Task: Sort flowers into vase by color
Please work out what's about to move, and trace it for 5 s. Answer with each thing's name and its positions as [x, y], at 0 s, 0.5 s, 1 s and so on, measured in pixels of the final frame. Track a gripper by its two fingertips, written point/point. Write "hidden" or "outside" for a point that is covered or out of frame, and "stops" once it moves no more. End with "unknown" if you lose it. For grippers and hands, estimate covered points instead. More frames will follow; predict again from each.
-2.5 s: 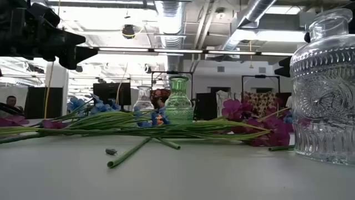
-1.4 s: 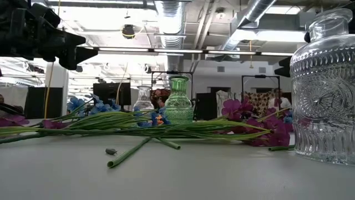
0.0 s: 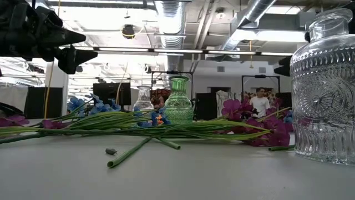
blue flower sprig with long green leaves: [108, 121] [108, 121] [108, 121] [108, 121] [108, 121] [109, 121] [110, 121] [112, 122] [113, 120] [109, 107] [128, 64]
dense blue flower bunch: [89, 112] [89, 112] [89, 112] [89, 112] [89, 112] [89, 112] [90, 112] [91, 113] [97, 113] [106, 115] [116, 115]
robot's left gripper: [96, 56]/[85, 41] [96, 58]/[86, 39] [98, 59]/[94, 43] [101, 73]/[99, 55] [98, 74]/[97, 51] [86, 97]/[98, 74] [84, 128]/[102, 116] [90, 133]/[105, 129] [92, 133]/[95, 132] [100, 120]/[101, 120] [124, 64]/[125, 63]
robot's right gripper: [280, 64]/[275, 72] [277, 57]/[275, 72] stops

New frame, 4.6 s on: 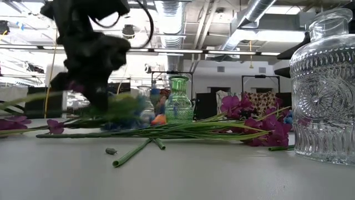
blue flower sprig with long green leaves: [108, 104] [133, 54] [107, 67] [98, 53] [120, 14] [140, 6] [148, 15] [158, 28] [162, 39] [161, 47] [159, 49]
dense blue flower bunch: [108, 116] [118, 115] [118, 117] stops
robot's left gripper: [104, 110]/[105, 109] [127, 55]/[127, 55] [122, 39]/[122, 38] [59, 45]/[59, 44] outside [135, 2]/[135, 1] [141, 16]/[141, 16] [154, 37]/[154, 37] [157, 52]/[157, 52] [154, 59]/[154, 59] [149, 63]/[151, 62]

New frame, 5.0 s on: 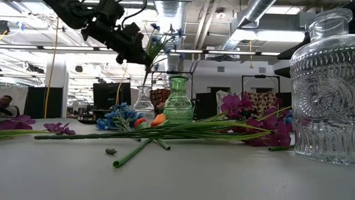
blue flower sprig with long green leaves: [159, 49] [153, 54] [147, 60] [143, 64] stops
purple flower sprig: [263, 119] [263, 119] [263, 119] [263, 119] [263, 119] [263, 119] [263, 119] [263, 119] [263, 119] [263, 119] [257, 115]
robot's left gripper: [149, 63]/[151, 62] [132, 64]/[135, 62] [118, 61]/[119, 57] [120, 56]/[119, 50] [120, 54]/[118, 48] [120, 53]/[118, 48] [119, 53]/[118, 48] [120, 55]/[118, 50] [121, 60]/[120, 55] stops
robot's right gripper: [278, 57]/[276, 72] [277, 56]/[276, 72] [273, 51]/[273, 67] [264, 49]/[266, 65] [251, 61]/[259, 74] [250, 85]/[265, 95] [259, 106]/[279, 113] [262, 126]/[284, 131] [258, 129]/[280, 133] [265, 131]/[279, 133] [270, 131]/[270, 131]

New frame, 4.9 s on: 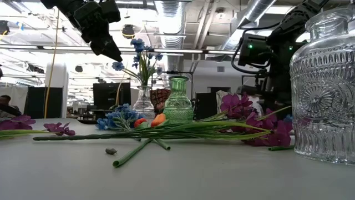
purple flower sprig: [262, 118] [239, 104] [218, 64] [207, 15] [197, 3] [181, 7] [176, 13] [174, 17] [172, 25] [169, 34] [168, 38]
robot's left gripper: [121, 60]/[119, 55] [117, 49]/[115, 44] [112, 39]/[111, 32] [112, 39]/[110, 31] [113, 38]/[111, 31] [113, 38]/[111, 31] [113, 38]/[111, 31] [113, 38]/[111, 31] [113, 38]/[111, 31] [100, 50]/[103, 40] [94, 77]/[103, 70]
robot's right gripper: [270, 132]/[272, 132] [252, 108]/[252, 108] [227, 66]/[227, 66] [214, 25]/[214, 25] [203, 15]/[203, 15] [183, 20]/[183, 20] [177, 34]/[177, 35] [177, 39]/[177, 40] [178, 42]/[180, 46] [196, 41]/[199, 49] [212, 44]/[215, 52]

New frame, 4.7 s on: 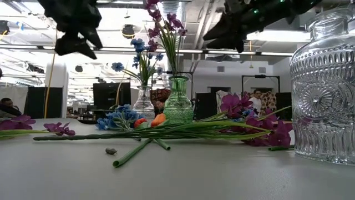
dense blue flower bunch: [118, 119] [118, 119] [118, 119] [120, 120] [121, 120] [125, 121] [128, 110] [126, 84] [123, 54] [120, 27] [117, 2]
robot's left gripper: [95, 59]/[101, 50] [97, 88]/[107, 81] [112, 109]/[126, 104] [113, 121]/[129, 116] [120, 133]/[135, 128] [117, 132]/[121, 131] [120, 116]/[121, 116] [127, 79]/[128, 79] [119, 56]/[119, 56] [112, 33]/[112, 32] [122, 0]/outside
robot's right gripper: [204, 39]/[208, 47] [215, 51]/[218, 58] stops

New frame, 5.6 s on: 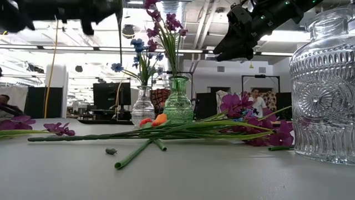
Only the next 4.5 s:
dense blue flower bunch: [119, 4] [119, 8] [132, 19] [140, 27] [144, 30] [143, 39] [142, 48] [141, 57] stops
robot's left gripper: [121, 8]/[121, 8] [122, 15]/[123, 15] [136, 29]/[137, 29] [145, 36]/[145, 36] [147, 42]/[147, 42] [147, 51]/[148, 51] [140, 58]/[145, 56] [126, 60]/[129, 58] [123, 62]/[125, 60] [125, 66]/[127, 64]
robot's right gripper: [215, 53]/[218, 60] [215, 53]/[218, 60] [215, 53]/[218, 60] [215, 53]/[218, 60] [215, 53]/[218, 60] [215, 53]/[218, 60] [215, 53]/[218, 60] [215, 56]/[220, 61] [218, 69]/[224, 73] [209, 95]/[214, 97]

